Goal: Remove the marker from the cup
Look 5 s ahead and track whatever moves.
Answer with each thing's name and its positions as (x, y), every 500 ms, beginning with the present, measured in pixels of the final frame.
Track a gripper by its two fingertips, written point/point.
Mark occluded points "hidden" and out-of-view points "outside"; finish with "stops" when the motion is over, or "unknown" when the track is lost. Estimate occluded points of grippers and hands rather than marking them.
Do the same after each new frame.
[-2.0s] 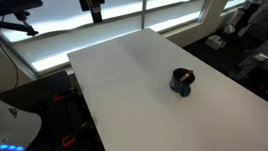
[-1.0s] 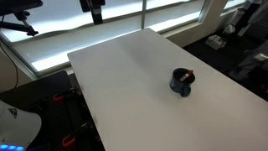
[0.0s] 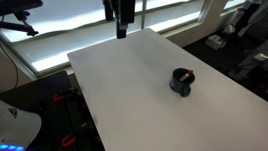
gripper: (123, 37)/(111, 20) (143, 41)/(130, 23) (157, 43)/(143, 25) (163, 46)/(148, 27) (190, 45)/(171, 28) (189, 46)/(171, 29) (192, 57)/(176, 39) (196, 69)/(182, 51) (197, 68)/(182, 50) (207, 65)/(190, 48) (206, 64)/(189, 49)

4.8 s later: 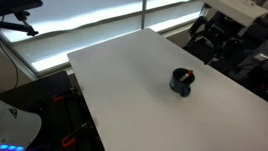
gripper: (206, 63)/(189, 47) (207, 64)/(190, 48) (216, 68)/(197, 53) (216, 72)/(198, 56) (220, 73)/(201, 58) (215, 68)/(196, 55) (215, 69)/(196, 56) (214, 70)/(195, 58) (210, 69)/(191, 58) (210, 70)/(191, 59) (209, 72)/(191, 60)

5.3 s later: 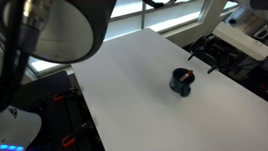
gripper: (208, 71)/(190, 60) (208, 74)/(190, 62) (208, 75)/(191, 63) (207, 76)/(190, 64) (202, 73)/(186, 62) (203, 74)/(186, 63) (204, 77)/(187, 66) (206, 75)/(188, 65) (206, 75)/(188, 66) (204, 76)/(187, 68) (203, 77)/(186, 70)

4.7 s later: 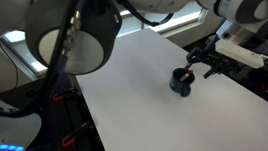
gripper: (204, 77)/(187, 70) (202, 76)/(185, 70) (202, 78)/(186, 73) (206, 77)/(190, 75) (202, 67)/(188, 68) (202, 67)/(188, 67) (198, 68)/(185, 70) (196, 71)/(183, 72) (192, 74)/(185, 75) (191, 73)/(188, 74) (192, 73)/(189, 73)

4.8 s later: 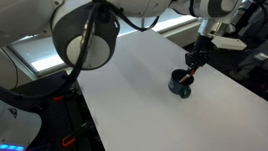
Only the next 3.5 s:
orange-capped marker: (185, 78) (190, 71) (196, 63) (209, 56) (218, 66) (211, 78) (204, 90) (200, 96)
gripper: (191, 73)/(189, 74) (194, 68)/(192, 68) (201, 54)/(198, 55) (212, 46)/(209, 47) (228, 57)/(224, 57) (227, 75)/(223, 74) (208, 90)/(205, 90) (208, 92)/(199, 90)

